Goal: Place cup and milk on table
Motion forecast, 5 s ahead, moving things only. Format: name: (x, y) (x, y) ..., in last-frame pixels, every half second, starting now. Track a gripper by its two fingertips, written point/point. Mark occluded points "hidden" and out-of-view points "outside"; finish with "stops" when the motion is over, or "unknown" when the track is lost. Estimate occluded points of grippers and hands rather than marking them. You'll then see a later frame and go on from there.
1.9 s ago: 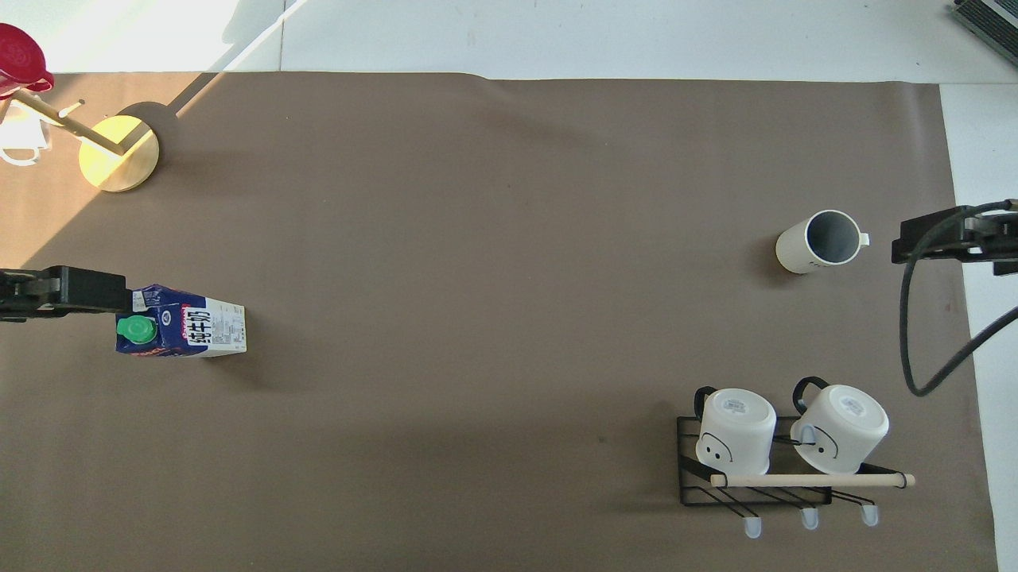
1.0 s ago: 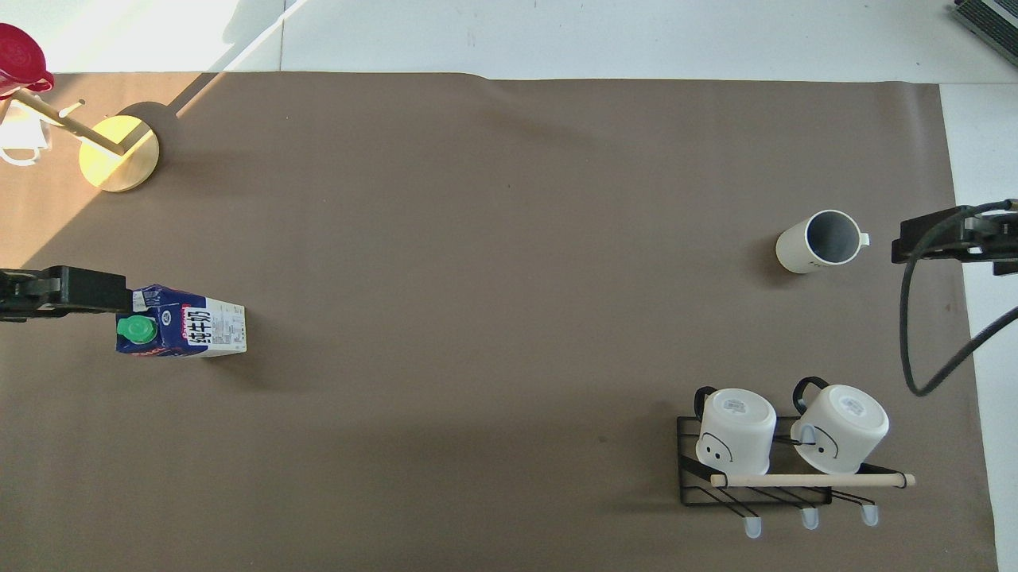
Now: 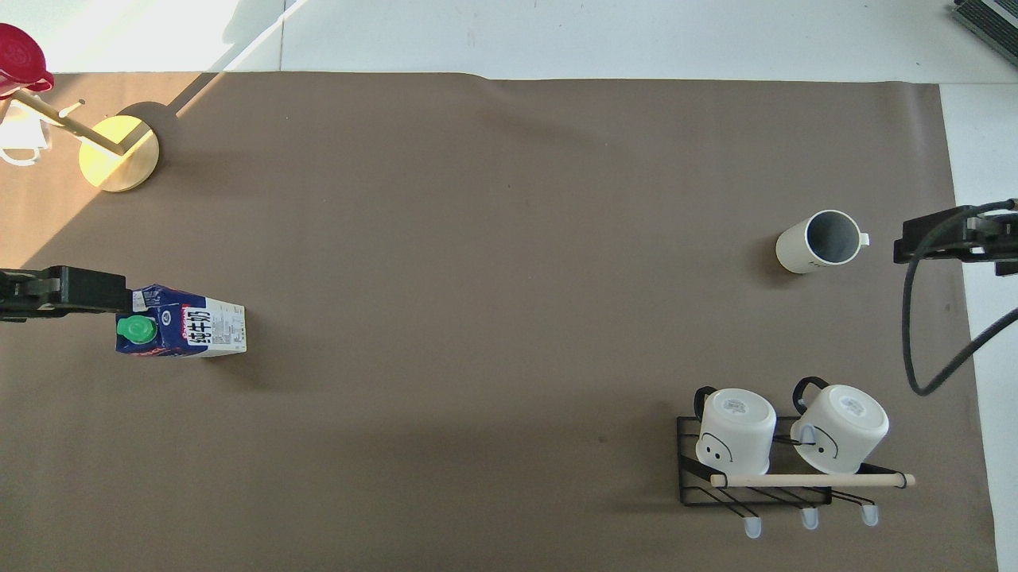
white mug with dark interior: (821, 241) (821, 241) (821, 241) (821, 241) (821, 241) (821, 241) (821, 241) (821, 241) (812, 238) (775, 231) (663, 237)
robot's right gripper: (998, 263)/(903, 251) (999, 256)/(904, 244) (1000, 240)/(908, 227) (954, 212)/(874, 201) (885, 223)/(818, 218) (853, 236)/(792, 231) (832, 246)/(775, 242) (809, 246)/(775, 244) (789, 239)/(787, 239) (734, 220)/(731, 220) (610, 238)/(607, 237)

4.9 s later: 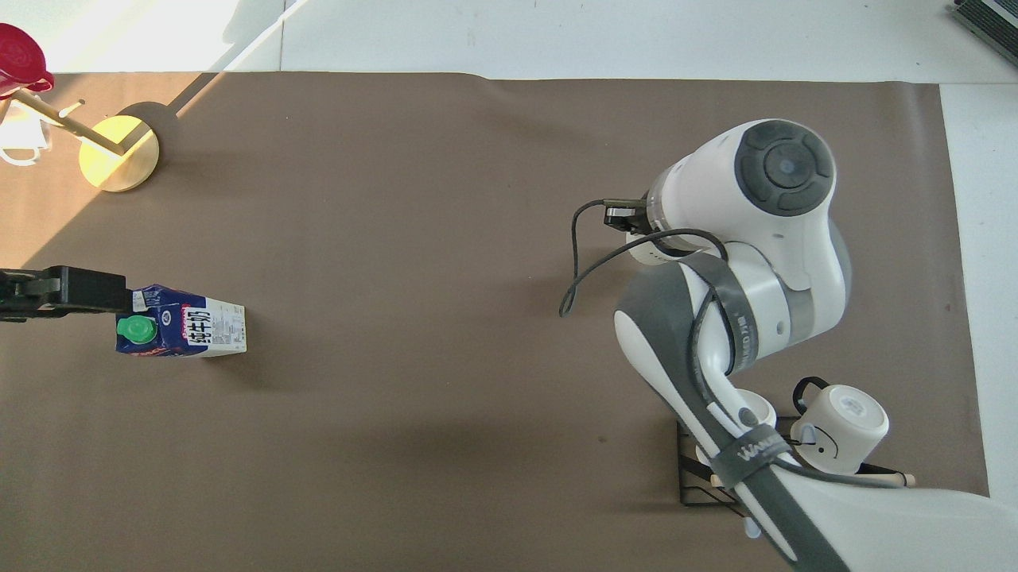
white mug with dark interior: (663, 237) hidden hidden hidden hidden hidden (452, 326) stops
blue and white milk carton: (181, 323) (181, 323) (181, 323) (181, 323) (181, 323) (181, 323) (181, 323) (180, 323) (179, 324) (180, 326) (199, 307)
robot's left gripper: (120, 301)/(18, 310) (120, 301)/(18, 310) (117, 300)/(15, 310) (123, 314)/(24, 324) (167, 326)/(87, 334) (156, 333)/(80, 332) (165, 338)/(92, 336) (170, 334)/(98, 332) (165, 333)/(115, 331) (159, 325)/(119, 323) (196, 300)/(156, 302)
robot's right gripper: (623, 233)/(621, 233) (525, 269)/(522, 268) (458, 305)/(455, 305) (438, 315)/(436, 314) (446, 318)/(427, 314) (467, 302)/(407, 288) (550, 261)/(485, 235) (716, 242)/(643, 214) (874, 248)/(792, 220) (966, 268)/(875, 243) (995, 279)/(898, 259)

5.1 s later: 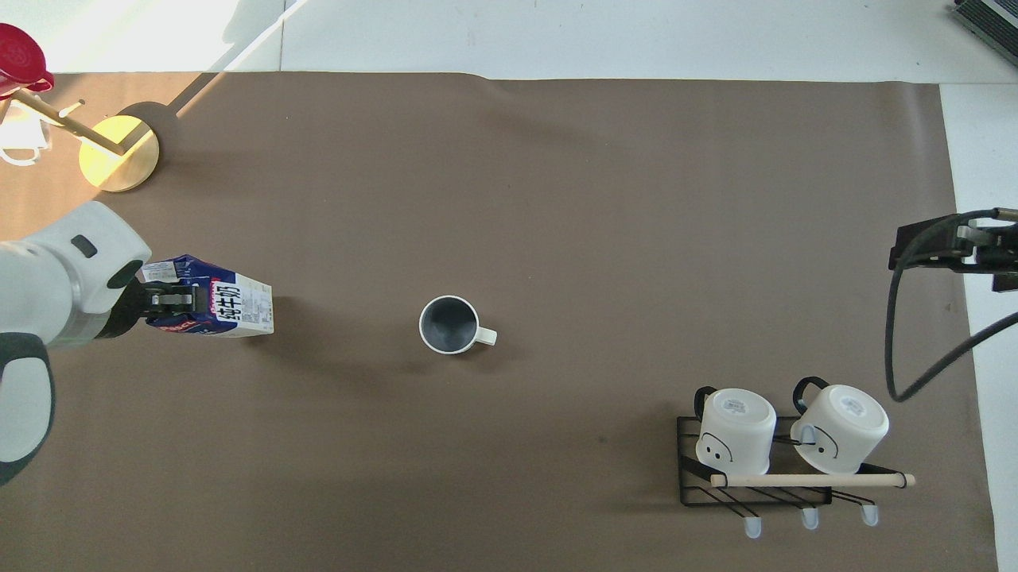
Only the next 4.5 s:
blue and white milk carton: (207, 299) (307, 301) (342, 312) stops
robot's left gripper: (229, 297)/(189, 300) (299, 300)/(260, 305) (337, 309)/(300, 313) (344, 311)/(303, 315) (354, 309)/(283, 319) (228, 283)/(138, 288) (101, 291)/outside (79, 307)/outside (96, 319)/outside unknown

